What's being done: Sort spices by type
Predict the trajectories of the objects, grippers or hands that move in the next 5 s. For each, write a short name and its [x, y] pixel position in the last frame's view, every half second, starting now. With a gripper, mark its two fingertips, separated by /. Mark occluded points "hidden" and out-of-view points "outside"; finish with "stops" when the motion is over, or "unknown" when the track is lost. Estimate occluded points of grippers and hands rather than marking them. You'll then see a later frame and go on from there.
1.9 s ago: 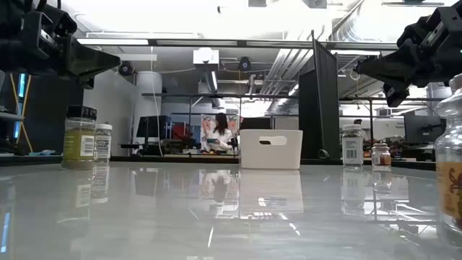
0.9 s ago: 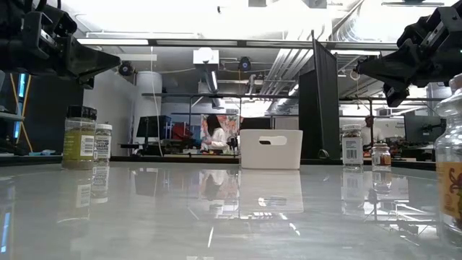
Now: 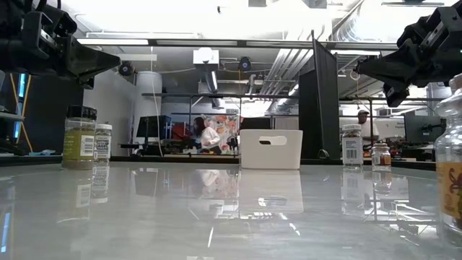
robot's right gripper: [360, 71]/[360, 71] [360, 71]/[360, 71] [358, 59]/[358, 59] [341, 39]/[341, 39] [337, 94]/[355, 97] [335, 119]/[360, 121] [340, 123]/[368, 121] [342, 134]/[372, 131] [337, 137]/[366, 135] [338, 137]/[361, 136] [339, 137]/[355, 136]

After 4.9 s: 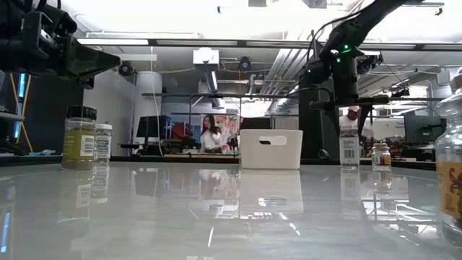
clear spice jar with white lid: [349, 144] [339, 123] [289, 95] [275, 115] [270, 110] [259, 78] [252, 58] [271, 111] [276, 137] [273, 145] [273, 145]
robot's right gripper: [339, 137]/[357, 136] [331, 113]/[344, 113] [273, 72]/[283, 78] [272, 104]/[273, 106] [271, 111]/[268, 112] [262, 37]/[249, 34] [268, 53]/[264, 52] [273, 108]/[270, 108] [276, 124]/[272, 124] [276, 123]/[272, 122] [278, 86]/[277, 91]

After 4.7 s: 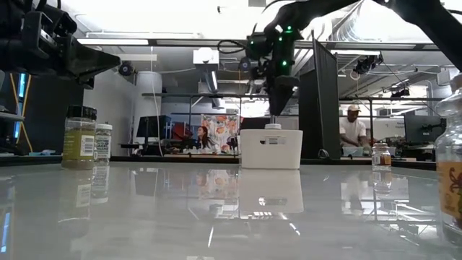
robot's right gripper: [278, 114]/[273, 113] [303, 62]/[300, 76] [379, 1]/[365, 42] outside outside outside outside outside outside outside outside

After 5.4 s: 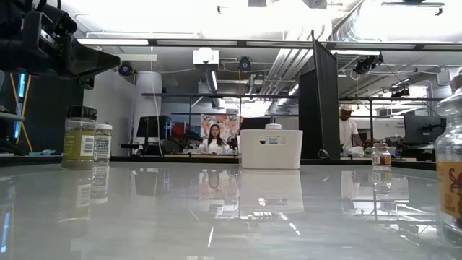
clear spice jar with white lid: hidden hidden hidden hidden hidden [260, 92] [254, 121] [253, 140] [254, 139] [255, 134] [255, 141]
robot's right gripper: outside outside outside outside outside [252, 78]/[265, 82] [245, 120]/[258, 123] [245, 129]/[260, 132] [244, 128]/[259, 131] [247, 117]/[262, 120] [246, 131]/[262, 133]

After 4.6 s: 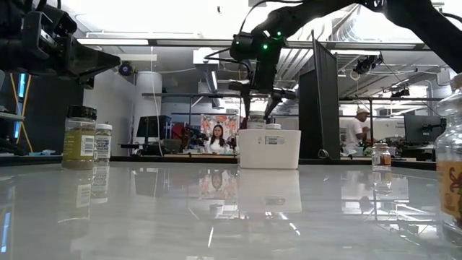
clear spice jar with white lid: [256, 133] [254, 143] stops
robot's right gripper: [248, 118]/[263, 121] [246, 132]/[261, 134] [245, 131]/[260, 134] [245, 131]/[261, 133] [241, 130]/[264, 133] [233, 115]/[255, 119] [245, 106]/[265, 106] [283, 111]/[291, 108] [286, 124]/[286, 124] stops

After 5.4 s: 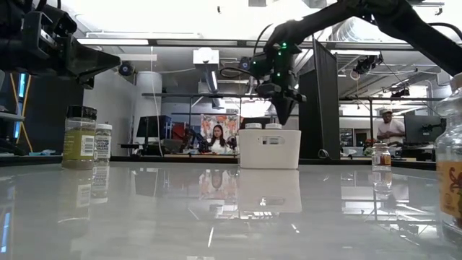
robot's left gripper: [120, 62]/[120, 62] [120, 62]/[120, 62] [120, 62]/[120, 62] [120, 62]/[120, 62] [120, 60]/[120, 60] [113, 10]/[113, 10] outside outside outside outside outside
robot's right gripper: [282, 124]/[282, 124] [278, 124]/[278, 124] [281, 123]/[281, 123] [275, 98]/[275, 98] [322, 80]/[322, 80] [331, 72]/[331, 72] [318, 87]/[318, 87] stops

